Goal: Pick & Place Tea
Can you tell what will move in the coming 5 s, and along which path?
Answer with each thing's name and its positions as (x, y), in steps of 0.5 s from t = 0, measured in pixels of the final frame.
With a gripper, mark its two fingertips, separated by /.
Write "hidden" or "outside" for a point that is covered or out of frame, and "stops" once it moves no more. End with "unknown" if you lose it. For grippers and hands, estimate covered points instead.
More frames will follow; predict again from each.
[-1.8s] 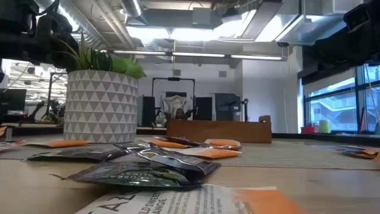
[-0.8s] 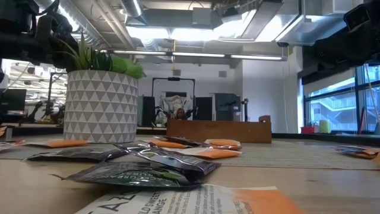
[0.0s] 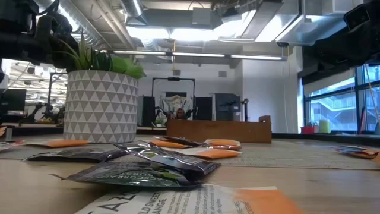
robot's left gripper: (106, 59)/(106, 57) (106, 59)/(106, 57) (106, 59)/(106, 57) (106, 59)/(105, 57) (106, 59)/(106, 57) (106, 59)/(106, 57) (106, 59)/(106, 57) (106, 59)/(106, 57) (106, 59)/(106, 58) (106, 59)/(106, 57) (101, 14)/(100, 11)
robot's right gripper: (316, 44)/(305, 50) (316, 44)/(305, 50) (316, 44)/(305, 50) (316, 44)/(305, 50) (313, 30)/(303, 39) (312, 35)/(303, 44) (309, 37)/(301, 46) (310, 46)/(302, 57) (304, 79)/(297, 87) (298, 83)/(292, 90) (285, 87)/(282, 93)

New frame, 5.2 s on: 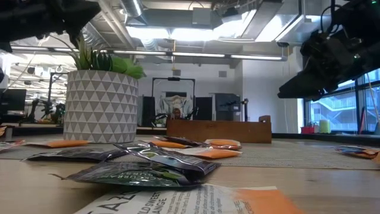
robot's left gripper: (102, 7)/(101, 5) outside (220, 35)/(220, 35) (237, 104)/(237, 104) (229, 140)/(229, 140) (230, 142)/(230, 142) (230, 141)/(230, 141) (226, 142)/(226, 142) (224, 135)/(224, 135) (222, 143)/(222, 143) (226, 148)/(226, 148)

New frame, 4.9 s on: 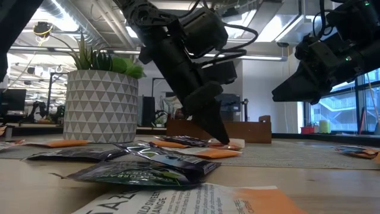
white and orange tea packet: (227, 143) (236, 144) (250, 146) (254, 147) (254, 147) (249, 146) (248, 146) stops
wooden tea box: (219, 131) (232, 132) (240, 133) (240, 133) (240, 133) (236, 132) (233, 131) stops
plant in patterned pot: (102, 98) (105, 97) (112, 97) stops
robot's left gripper: (226, 147)/(226, 147) (227, 161)/(227, 161) (243, 159)/(243, 159) (249, 152)/(249, 152) (248, 152)/(248, 152) (248, 151)/(248, 152) (246, 150)/(246, 150) (241, 138)/(241, 138) (230, 147)/(230, 147) (232, 141)/(232, 141) (231, 140)/(231, 140)
robot's right gripper: (272, 93)/(273, 99) (272, 90)/(274, 100) (271, 67)/(270, 80) (282, 70)/(274, 94) (312, 127)/(299, 128) (317, 160)/(309, 150) (307, 146)/(300, 138) (290, 115)/(287, 116) (265, 104)/(270, 108) (262, 110)/(271, 114) (262, 110)/(271, 114)

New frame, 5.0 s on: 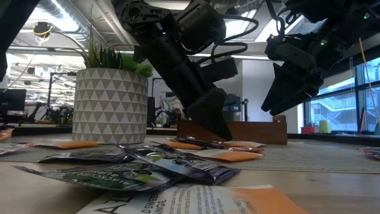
white and orange tea packet: (245, 144) (245, 143) (246, 143) (247, 143) (248, 142) (247, 140) (246, 138) (245, 135) (251, 114) (262, 93) (259, 107)
robot's left gripper: (231, 140)/(231, 140) (228, 150)/(228, 150) (227, 151)/(227, 151) (228, 154)/(228, 154) (229, 154)/(229, 154) (228, 154)/(228, 155) (228, 154)/(228, 155) (230, 144)/(230, 145) (237, 99)/(237, 99) stops
robot's right gripper: (262, 110)/(271, 114) (262, 116)/(276, 122) (263, 122)/(279, 129) (252, 137)/(269, 146) (247, 135)/(262, 145) (248, 134)/(256, 139) (250, 135)/(253, 137) (252, 136)/(252, 136) (260, 98)/(260, 98) (268, 81)/(268, 81) (263, 100)/(263, 100)

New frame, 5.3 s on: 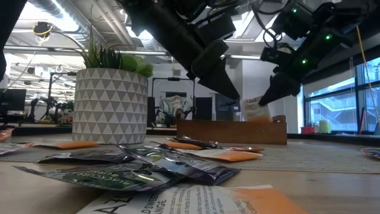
white and orange tea packet: (256, 112) (257, 117) (258, 122) (258, 124) (257, 124) (257, 123) (256, 122) (255, 120) (255, 115) (259, 97) (259, 109)
robot's right gripper: (261, 104)/(261, 104) (262, 109)/(263, 107) (262, 103)/(264, 100) (261, 98)/(263, 96) (260, 80)/(260, 81) (253, 88)/(253, 91) (250, 108)/(249, 111) (250, 109)/(250, 110) (249, 99)/(249, 99) (256, 84)/(256, 84) (258, 95)/(258, 95)

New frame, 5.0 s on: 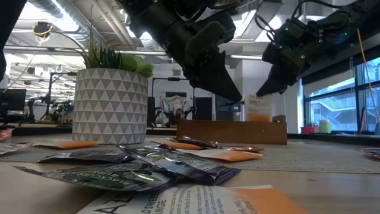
white and orange tea packet: (259, 109) (259, 110) (259, 116) (258, 124) stops
robot's left gripper: (240, 100)/(240, 100) (240, 100)/(240, 100) (240, 100)/(240, 100) (238, 102)/(238, 102) (226, 108)/(226, 108) (232, 101)/(232, 101) (260, 75)/(260, 75) (281, 37)/(281, 36) (274, 50)/(274, 50) (271, 55)/(271, 55) (270, 56)/(271, 55)
robot's right gripper: (258, 95)/(258, 95) (259, 97)/(259, 97) (259, 99)/(259, 99) (258, 94)/(257, 96) (253, 84)/(253, 85) (252, 82)/(252, 85) (261, 64)/(259, 68) (338, 45)/(328, 52) outside/(379, 115) outside outside

